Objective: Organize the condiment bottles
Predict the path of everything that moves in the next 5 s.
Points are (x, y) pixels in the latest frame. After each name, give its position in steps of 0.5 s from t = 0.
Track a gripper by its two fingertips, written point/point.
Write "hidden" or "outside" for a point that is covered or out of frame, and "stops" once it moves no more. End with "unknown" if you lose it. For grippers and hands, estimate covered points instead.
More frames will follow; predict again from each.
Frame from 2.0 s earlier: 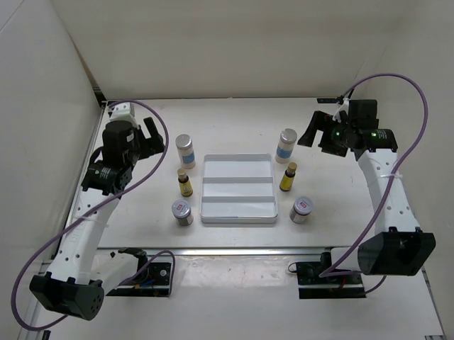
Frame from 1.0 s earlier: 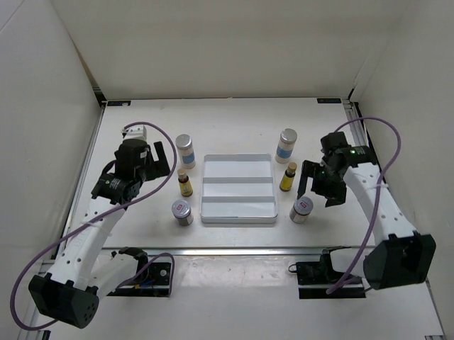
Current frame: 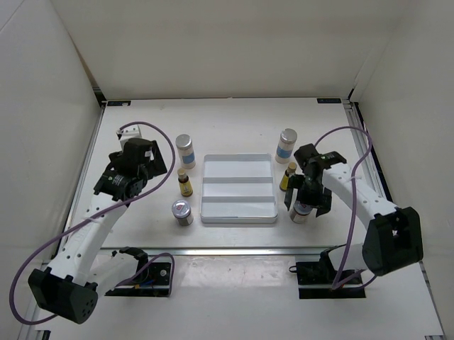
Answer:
short jar with red-marked silver lid: (301, 210) (301, 210) (300, 210) hidden hidden (262, 203) stops
robot's left gripper: (132, 171)/(158, 164) (132, 176)/(157, 168) (137, 181)/(162, 175) (137, 183)/(162, 177) (140, 181)/(164, 176) (137, 181)/(162, 176) (150, 184)/(175, 182) (147, 182)/(172, 180) (154, 196)/(178, 191) (166, 208)/(190, 204) (171, 210)/(191, 207)
robot's right gripper: (290, 209)/(316, 215) (291, 215)/(310, 220) (288, 215)/(305, 218) (289, 210)/(307, 212) (267, 204)/(285, 202) (254, 211)/(271, 209) (252, 209)/(276, 204) (255, 187)/(282, 183) (258, 191)/(285, 186) (260, 194)/(287, 189) (262, 195)/(289, 190)

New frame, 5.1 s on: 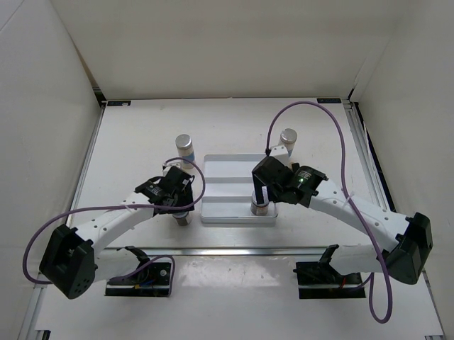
short jar with red-marked silver lid: (182, 212) (185, 199) (207, 199) (210, 203) stops
small yellow-label bottle: hidden hidden hidden hidden hidden (288, 177) (288, 174) (282, 172) (269, 176) stops
robot's left gripper: (172, 209)/(190, 207) (176, 194)/(194, 193) (200, 192)/(218, 194) (203, 199)/(221, 201) (203, 178)/(227, 182) (185, 165)/(211, 168) (173, 170)/(199, 171) (168, 173)/(194, 173) (160, 171)/(185, 169) (158, 177)/(183, 175) (165, 175)/(189, 174)
robot's right gripper: (263, 195)/(289, 190) (265, 195)/(292, 191) (269, 195)/(297, 192) (277, 195)/(306, 193) (295, 177)/(323, 178) (284, 170)/(309, 170) (288, 171)/(298, 171) (283, 151)/(292, 151) (267, 170)/(276, 168) (259, 174)/(280, 170) (260, 158)/(286, 154)

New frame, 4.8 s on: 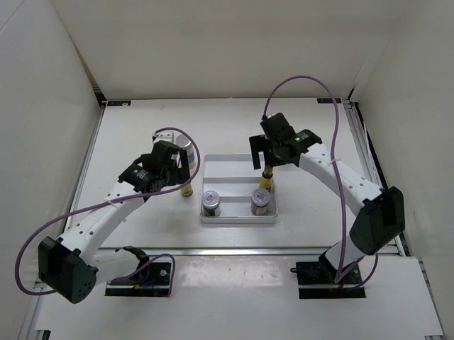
small yellow-label bottle: (184, 183) (184, 183) (196, 175) (208, 170) (210, 178) stops
tall white shaker with blue label: hidden hidden hidden hidden (286, 146) (286, 146) (286, 145) (285, 137) (273, 145) (262, 158) (261, 159)
robot's left gripper: (161, 177)/(185, 175) (173, 175)/(188, 174) (179, 170)/(188, 170) (202, 160)/(210, 161) (203, 168)/(219, 170) (194, 139)/(219, 142) (163, 153)/(189, 156) (159, 156)/(184, 156) (162, 158)/(187, 157) (158, 158)/(183, 157) (163, 154)/(186, 153)
robot's right gripper: (257, 164)/(282, 160) (264, 157)/(290, 154) (268, 159)/(294, 156) (270, 162)/(297, 159) (277, 163)/(304, 160) (280, 146)/(306, 145) (275, 139)/(298, 139) (282, 140)/(297, 140) (259, 135)/(274, 132) (258, 157)/(272, 153) (253, 150)/(275, 144)

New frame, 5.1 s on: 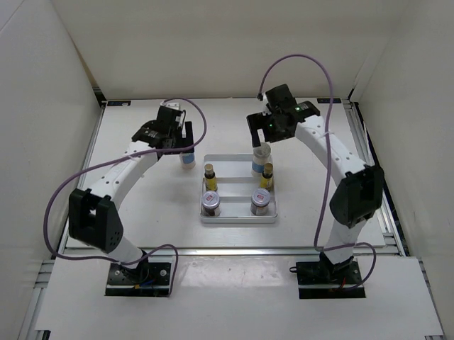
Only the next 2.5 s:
tall white shaker with blue label: (185, 151) (185, 151) (191, 139) (210, 145) (214, 159) (216, 159)
robot's left gripper: (165, 149)/(189, 148) (173, 148)/(193, 147) (183, 130)/(199, 130) (202, 142)/(217, 144) (204, 152)/(221, 155) (192, 122)/(216, 125)
robot's right gripper: (254, 145)/(277, 139) (264, 138)/(288, 132) (271, 152)/(296, 145) (275, 158)/(300, 152) (279, 158)/(304, 152) (283, 161)/(310, 157)

